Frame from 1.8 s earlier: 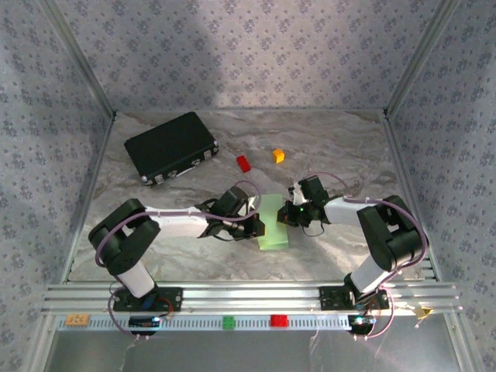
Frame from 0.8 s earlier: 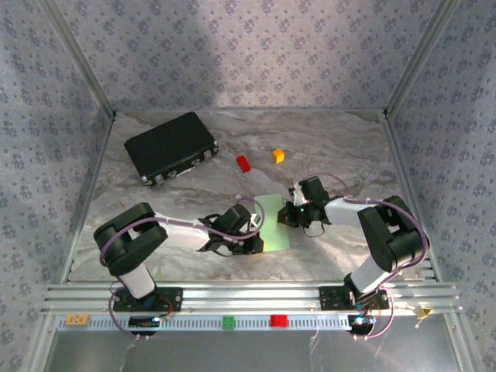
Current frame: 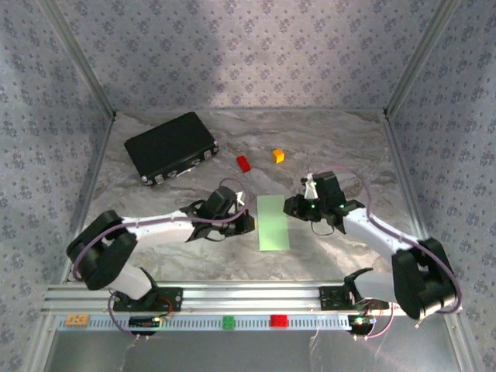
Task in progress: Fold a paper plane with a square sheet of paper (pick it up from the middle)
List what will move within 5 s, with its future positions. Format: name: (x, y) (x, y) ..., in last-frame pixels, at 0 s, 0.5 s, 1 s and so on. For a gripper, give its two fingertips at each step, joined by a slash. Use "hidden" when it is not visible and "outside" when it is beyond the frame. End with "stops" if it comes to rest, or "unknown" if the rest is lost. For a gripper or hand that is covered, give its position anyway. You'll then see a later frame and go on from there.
robot's left gripper: (255, 227)/(255, 227) (266, 202)/(266, 202) (264, 203)/(265, 203) (264, 203)/(264, 203) (265, 203)/(265, 203) (265, 204)/(266, 203) (260, 202)/(278, 193) (268, 182)/(289, 169) (263, 188)/(284, 174) (263, 186)/(284, 173) (263, 184)/(284, 170)
robot's right gripper: (283, 208)/(286, 209) (288, 232)/(293, 234) (285, 239)/(291, 243) (283, 242)/(291, 247) (280, 229)/(286, 233) (280, 228)/(283, 231) (282, 229)/(282, 229) (284, 222)/(284, 222) (284, 226)/(284, 226) stops

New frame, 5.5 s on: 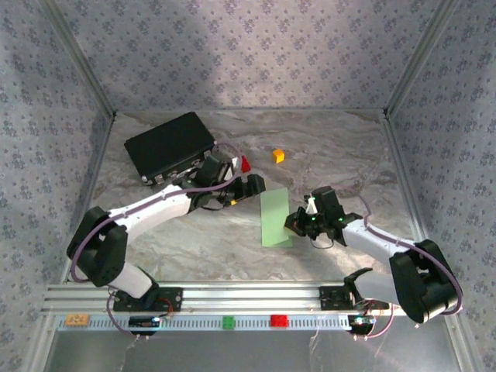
robot's left gripper: (244, 197)/(264, 188) (255, 209)/(272, 213) (262, 223)/(279, 238) (272, 226)/(287, 245) (273, 228)/(282, 240) (275, 231)/(280, 238) (278, 232)/(279, 234) stops
robot's right gripper: (284, 225)/(285, 225) (281, 220)/(284, 223) (281, 218)/(283, 220) (281, 217)/(283, 219) (281, 216)/(283, 218) (282, 216)/(284, 218) (287, 212)/(290, 215) (292, 227)/(293, 228) (282, 230)/(283, 230) stops

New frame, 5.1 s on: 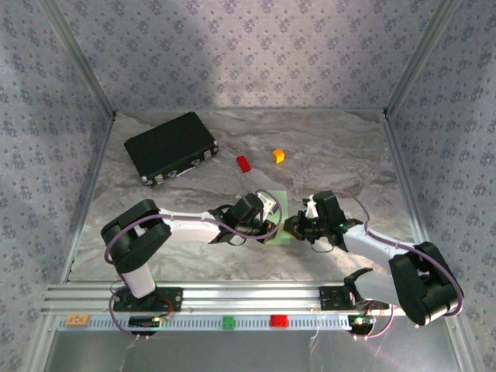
light green paper sheet: (274, 218) (275, 216) (275, 216) (276, 216) (280, 219) (283, 221) stops
robot's left gripper: (276, 231)/(276, 231) (274, 228)/(274, 228) (270, 227)/(270, 227) (267, 226)/(267, 226) (271, 227)/(271, 227) (275, 232)/(275, 232) (276, 230)/(276, 230) stops
robot's right gripper: (282, 228)/(282, 229) (286, 234)/(286, 234) (289, 234)/(289, 234) (290, 233)/(290, 233) (289, 230)/(290, 230) (286, 232)/(287, 232) (289, 235)/(289, 235) stops

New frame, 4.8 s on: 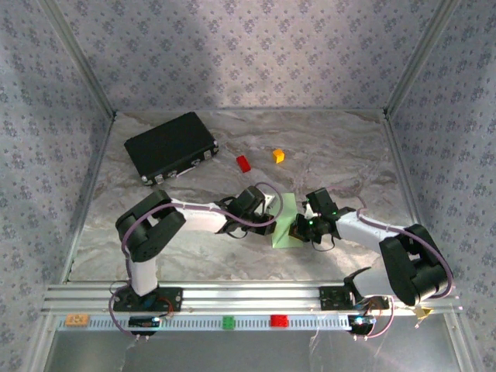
robot's right gripper: (290, 235)/(291, 235) (291, 234)/(291, 235) (293, 226)/(293, 226) (287, 220)/(287, 221) (293, 233)/(294, 233) (294, 233)/(294, 233) (294, 233)/(294, 233) (294, 232)/(294, 233) (294, 232)/(294, 233) (290, 222)/(290, 222) (281, 220)/(282, 220)

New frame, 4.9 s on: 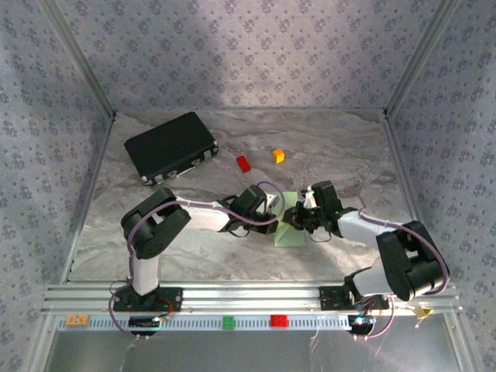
robot's left gripper: (276, 227)/(276, 227) (278, 227)/(278, 227) (278, 227)/(278, 227) (278, 227)/(278, 227) (278, 227)/(278, 227) (278, 227)/(278, 227) (278, 227)/(278, 227) (276, 225)/(281, 226) (283, 222)/(285, 222) (289, 235)/(290, 235) (287, 238)/(288, 238)
robot's right gripper: (281, 219)/(282, 219) (286, 228)/(286, 228) (289, 215)/(289, 215) (292, 220)/(292, 220) (297, 217)/(297, 217) (300, 213)/(300, 213) (288, 221)/(288, 221) stops

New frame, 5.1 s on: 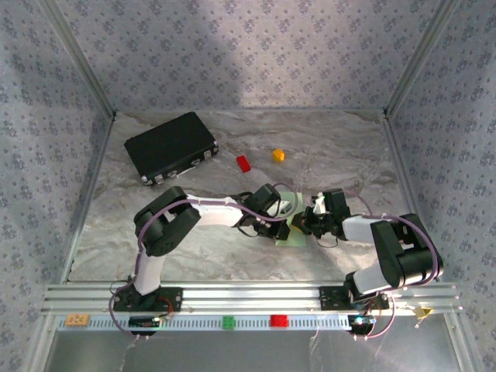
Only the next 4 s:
robot's left gripper: (287, 238)/(288, 238) (279, 243)/(280, 243) (274, 242)/(275, 242) (286, 233)/(286, 233) (284, 235)/(285, 235) (285, 235)/(285, 235) (285, 235)/(285, 235) (285, 235)/(285, 235) (287, 231)/(289, 231)
robot's right gripper: (291, 224)/(291, 224) (291, 224)/(291, 224) (291, 224)/(291, 224) (291, 224)/(291, 224) (290, 219)/(290, 219) (296, 221)/(296, 221) (300, 214)/(300, 214) (294, 222)/(294, 222) (294, 222)/(294, 222)

